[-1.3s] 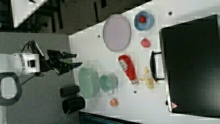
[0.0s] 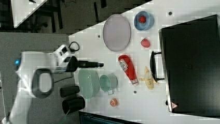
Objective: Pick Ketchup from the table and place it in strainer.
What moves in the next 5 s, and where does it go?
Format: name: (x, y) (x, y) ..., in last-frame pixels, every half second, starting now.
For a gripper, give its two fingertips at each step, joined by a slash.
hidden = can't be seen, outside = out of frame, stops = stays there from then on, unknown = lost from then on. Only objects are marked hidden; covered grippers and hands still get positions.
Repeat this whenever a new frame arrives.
red ketchup bottle: (128, 70) (128, 70) (128, 70) (126, 70) (120, 72) (115, 73) (103, 76) (86, 80) (76, 82) (84, 83) (88, 83)
black two-finger gripper: (103, 64)/(101, 65) (113, 65)/(109, 67) (123, 65)/(117, 69) (127, 66)/(120, 71) (124, 68)/(117, 72) (120, 71)/(114, 73) (109, 74)/(103, 76) (91, 79)/(87, 80) (81, 82)/(77, 84) (87, 84)/(83, 85) (86, 82)/(79, 80)

